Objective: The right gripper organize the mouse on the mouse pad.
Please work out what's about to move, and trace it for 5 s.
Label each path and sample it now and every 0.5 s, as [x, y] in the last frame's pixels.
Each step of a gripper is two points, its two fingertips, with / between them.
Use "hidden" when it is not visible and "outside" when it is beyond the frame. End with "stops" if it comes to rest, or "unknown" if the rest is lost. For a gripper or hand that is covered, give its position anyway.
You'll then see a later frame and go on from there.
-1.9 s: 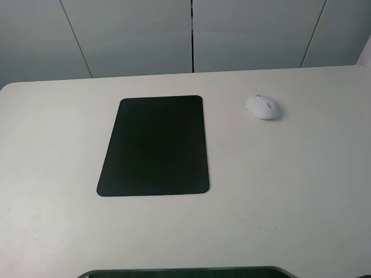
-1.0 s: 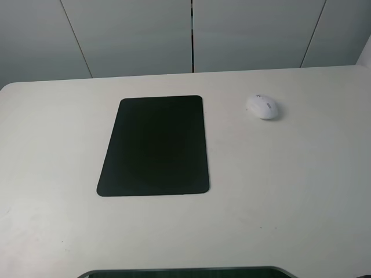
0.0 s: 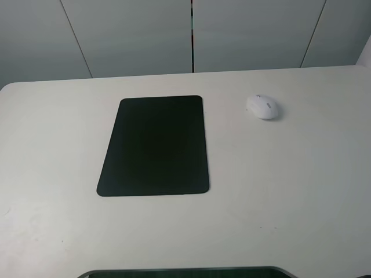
black robot gripper: outside outside outside outside outside outside [298, 69]/[352, 55] [275, 84]/[320, 70] [256, 97]/[293, 84] [249, 104]/[284, 91] [247, 109]/[280, 98]

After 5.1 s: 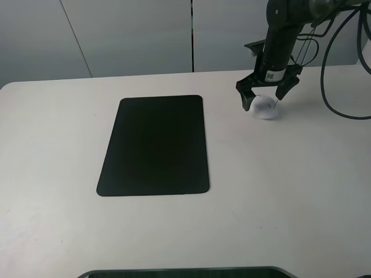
white computer mouse: [263, 107] [262, 107] [261, 107] [261, 107] [261, 107] [261, 107] [261, 107] [261, 105] [267, 85] [255, 84] [212, 94]
black robot gripper: [246, 111]/[279, 100] [242, 113]/[275, 104] [246, 115]/[279, 103] [246, 116]/[279, 104] [245, 116]/[278, 105] [247, 117]/[277, 106] [251, 115]/[274, 106] [251, 113]/[273, 103] [257, 95]/[282, 84] [244, 94]/[268, 82] [200, 105]/[224, 92]

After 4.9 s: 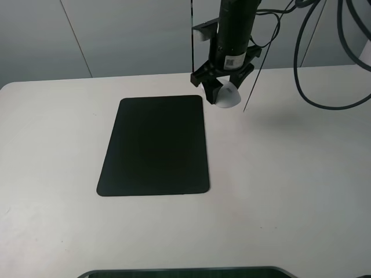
white computer mouse: [223, 93] [178, 98] [144, 115] [157, 125] [160, 126] [162, 126] stops
black robot gripper: [212, 104]/[235, 91] [165, 110]/[190, 96] [130, 126]/[159, 116] [145, 133]/[172, 125] [148, 134]/[174, 126] [150, 133]/[176, 126] [150, 133]/[178, 126] [144, 133]/[182, 123] [143, 128]/[182, 117] [141, 117]/[181, 105] [140, 84]/[182, 66]

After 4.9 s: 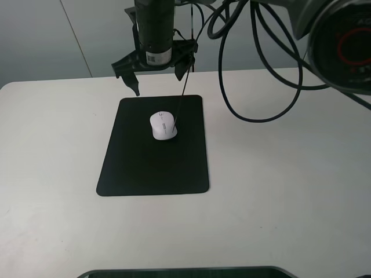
black robot gripper: [138, 96]/[180, 81] [148, 49]/[190, 23] [182, 50]/[224, 25] [241, 54]/[288, 31] [309, 68]/[347, 47] outside outside outside outside outside outside

